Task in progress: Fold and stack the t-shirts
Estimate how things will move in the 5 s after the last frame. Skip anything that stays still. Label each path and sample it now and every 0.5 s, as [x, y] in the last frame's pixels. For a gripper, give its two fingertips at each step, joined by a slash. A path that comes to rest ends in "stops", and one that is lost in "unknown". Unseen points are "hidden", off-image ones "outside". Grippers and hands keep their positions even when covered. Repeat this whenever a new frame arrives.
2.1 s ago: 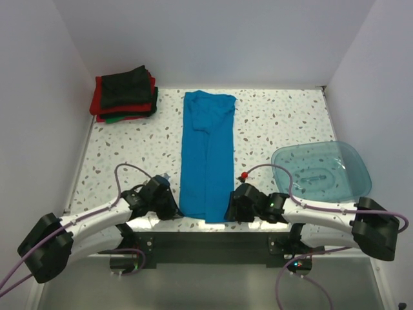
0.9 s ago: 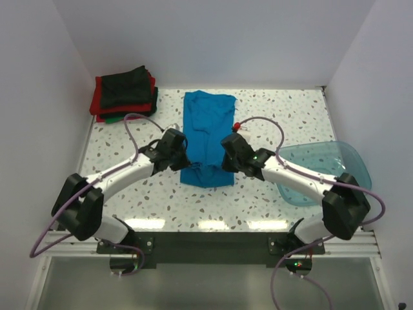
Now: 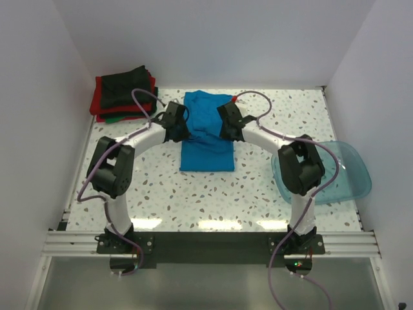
blue t-shirt: [208, 132] [208, 131] [208, 131] [208, 132] [208, 138] [212, 163] [214, 154] [214, 149] [213, 146] stops
robot's left gripper: [188, 136]/[188, 136] [178, 137]/[196, 130] [167, 172]/[186, 164] [180, 168]/[185, 166] [186, 177]/[186, 177] [187, 198]/[187, 198] [188, 162]/[188, 162] [186, 138]/[186, 138] [188, 124]/[188, 124] [182, 124]/[199, 117] [180, 142]/[197, 136]
robot's right gripper: [226, 136]/[226, 136] [221, 131]/[238, 136] [226, 163]/[244, 169] [228, 167]/[233, 169] [232, 175]/[232, 175] [242, 199]/[242, 199] [243, 167]/[244, 167] [241, 141]/[241, 141] [238, 129]/[239, 129] [233, 120]/[246, 126] [229, 131]/[248, 136]

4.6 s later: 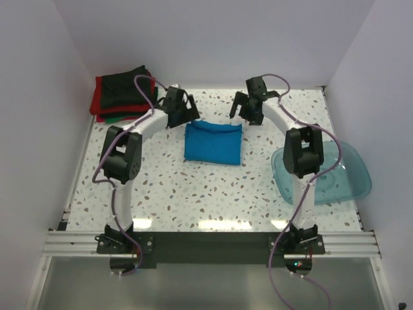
blue t-shirt: [213, 143] [213, 143] [213, 142] [213, 142] [209, 141] [187, 124] [157, 98] [143, 78] [130, 75] [128, 83] [128, 83]
robot's left gripper: [182, 123]/[199, 116] [179, 146]/[197, 141] [178, 146]/[196, 140] [186, 136]/[198, 134] [196, 134]/[197, 134] [175, 116]/[175, 116] [149, 79]/[150, 79] [139, 55]/[140, 55] [111, 53]/[111, 53] [94, 68]/[113, 70] [81, 62]/[106, 54]
robot's right gripper: [231, 117]/[249, 123] [220, 133]/[237, 135] [194, 124]/[210, 126] [202, 119]/[218, 122] [238, 117]/[258, 121] [259, 150]/[280, 155] [261, 166]/[282, 171] stops

